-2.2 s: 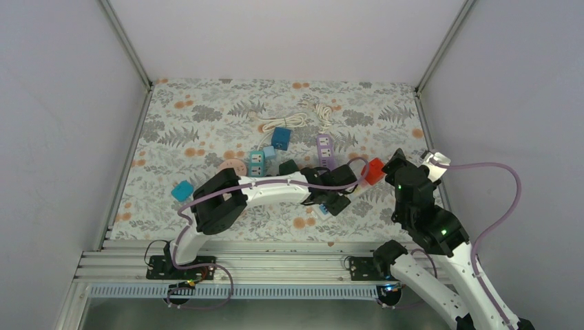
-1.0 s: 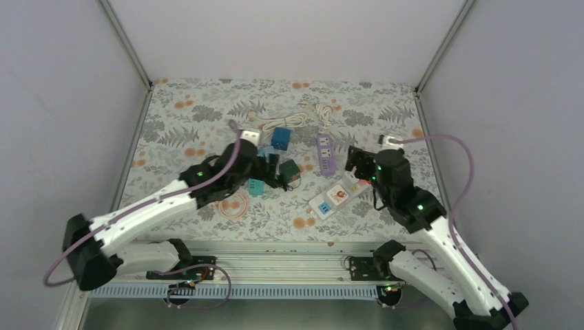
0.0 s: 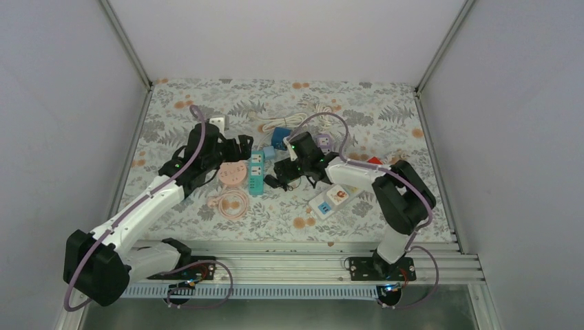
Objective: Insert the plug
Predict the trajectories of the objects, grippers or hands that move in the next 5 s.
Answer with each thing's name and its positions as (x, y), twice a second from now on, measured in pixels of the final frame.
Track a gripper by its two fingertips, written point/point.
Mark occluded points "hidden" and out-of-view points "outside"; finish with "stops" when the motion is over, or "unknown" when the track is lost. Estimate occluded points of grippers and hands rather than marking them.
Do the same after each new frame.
dark green cube adapter: (289, 170) (289, 170) (288, 163) (270, 152) (268, 147) (268, 140) (267, 133) (265, 128) (263, 124) (294, 113) (320, 122)
robot's left gripper: (225, 140)/(252, 139) (228, 137)/(254, 136) (232, 141)/(255, 141) (251, 143)/(266, 141) (255, 149)/(267, 144) (260, 151)/(266, 147) (265, 141)/(263, 132) (264, 134)/(257, 123) (262, 134)/(255, 122) (247, 132)/(249, 121) (220, 134)/(236, 128)
robot's right gripper: (275, 170)/(297, 161) (278, 173)/(295, 165) (281, 164)/(296, 157) (261, 158)/(273, 145) (255, 154)/(266, 139) (252, 157)/(265, 137) (258, 149)/(275, 119) (256, 141)/(270, 116) (252, 134)/(262, 115) (280, 109)/(296, 101) (319, 124)/(335, 123)

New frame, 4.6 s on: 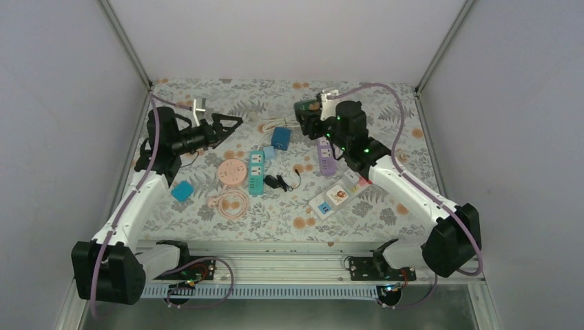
dark green cube adapter: (306, 110) (325, 126) stops
robot's left gripper: (234, 129)/(242, 121) (218, 134)/(235, 130) (211, 137)/(227, 132) (210, 136)/(226, 131) (208, 137)/(224, 131) (207, 137)/(223, 131) (207, 137)/(222, 131) (206, 137)/(221, 130) (206, 137)/(221, 131) (209, 139)/(223, 132) (217, 141)/(233, 135)
robot's right gripper: (298, 111)/(314, 106) (319, 126)/(335, 126) (320, 134)/(335, 134) (319, 133)/(335, 133) (319, 134)/(334, 134) (319, 134)/(334, 134) (320, 135)/(335, 136) (319, 135)/(335, 136) (320, 132)/(335, 133) (320, 128)/(335, 129) (316, 113)/(342, 113)

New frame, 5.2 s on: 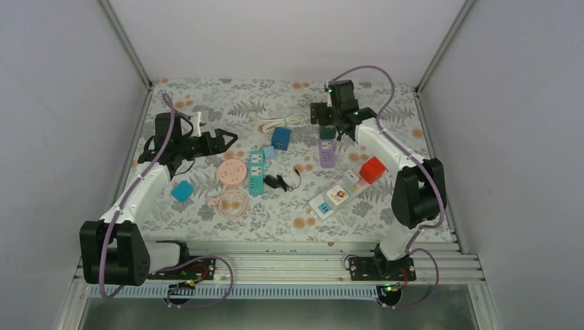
small light blue plug: (269, 152) (269, 152) hidden hidden (276, 146) (268, 147) (259, 151) (255, 154) (253, 141) (251, 128) (248, 122)
robot's left gripper: (219, 140)/(236, 137) (211, 143)/(232, 138) (210, 145)/(231, 140) (210, 146)/(231, 142) (213, 147)/(234, 143) (238, 148)/(249, 146) (248, 155)/(253, 152) (250, 156)/(252, 155) (248, 141)/(250, 141) (248, 125)/(248, 125) (244, 119)/(244, 120)
robot's right gripper: (313, 111)/(339, 110) (280, 138)/(296, 136) (264, 153)/(280, 152) (264, 154)/(278, 152) (271, 156)/(282, 152) (264, 149)/(273, 140) (252, 159)/(259, 147) (248, 165)/(254, 153) (254, 159)/(272, 142) (251, 131)/(254, 130) (247, 126)/(246, 127)

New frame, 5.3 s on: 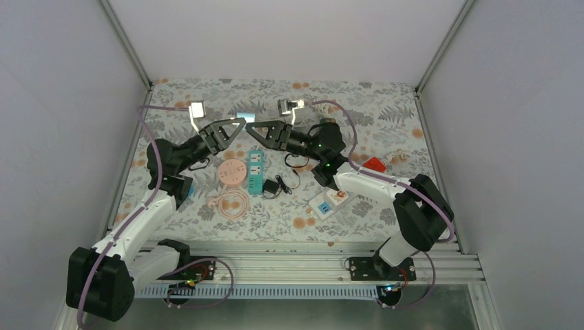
small light blue plug: (245, 119) (245, 120) (257, 122) (289, 124) hidden hidden hidden hidden hidden hidden (331, 141)
robot's left gripper: (245, 120)/(244, 121) (244, 122)/(243, 123) (240, 123)/(244, 124) (192, 118)/(217, 117) (179, 122)/(210, 119) (180, 124)/(210, 122) (178, 126)/(209, 124) (178, 127)/(209, 125) (178, 127)/(209, 125) (177, 127)/(209, 125) (186, 129)/(217, 128)
robot's right gripper: (246, 126)/(245, 127) (246, 126)/(245, 127) (254, 124)/(256, 125) (302, 134)/(308, 135) (334, 151)/(342, 151) (330, 143)/(338, 143) (330, 143)/(337, 143) (330, 143)/(337, 142) (329, 145)/(337, 145) (329, 144)/(337, 144) (323, 126)/(346, 127)

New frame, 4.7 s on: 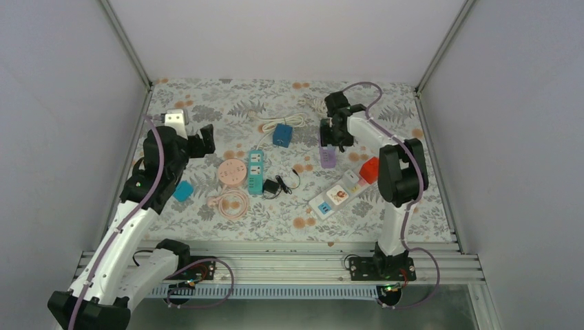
dark blue cube adapter: (282, 136) (282, 136) (282, 136) hidden hidden (276, 141) (267, 162) (261, 169) (254, 167) (242, 162) (227, 160)
robot's left gripper: (179, 128)/(211, 126) (191, 130)/(221, 130) (174, 127)/(207, 124) (177, 130)/(209, 127) (181, 131)/(212, 129) (202, 133)/(230, 134) (241, 154)/(256, 152) (254, 173)/(262, 165) (255, 179)/(261, 171) (235, 160)/(248, 154) (214, 160)/(232, 154)
robot's right gripper: (324, 142)/(341, 142) (311, 121)/(335, 122) (270, 131)/(296, 132) (269, 133)/(291, 136) (276, 137)/(292, 139) (269, 144)/(284, 138) (264, 171)/(272, 159) (259, 180)/(263, 164) (254, 183)/(257, 166) (262, 163)/(280, 144) (282, 145)/(307, 142)

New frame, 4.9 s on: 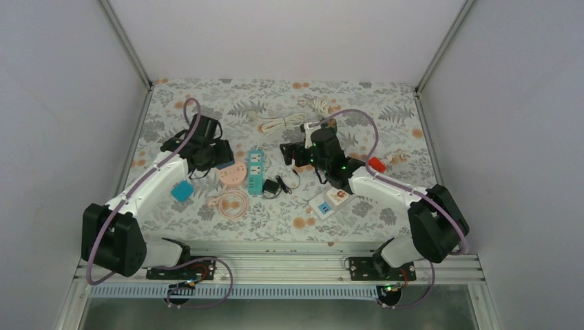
dark blue cube adapter: (224, 160) (235, 160) (237, 163) (239, 164) (240, 164) (240, 165) (241, 164) (238, 159) (236, 155) stops
round pink socket: (233, 171) (233, 171) (233, 171) (233, 171) (233, 171) (233, 171) (233, 169) (231, 165) (229, 161) stops
robot's left gripper: (215, 160)/(232, 153) (225, 159)/(243, 154) (230, 164)/(248, 159) (230, 164)/(247, 159) (230, 164)/(248, 159) (231, 165)/(248, 160) (232, 165)/(250, 162) (234, 157)/(251, 158) (227, 155)/(245, 154) (229, 154)/(246, 152) (227, 153)/(248, 151)
robot's right gripper: (280, 146)/(305, 141) (287, 146)/(312, 145) (289, 148)/(314, 147) stops

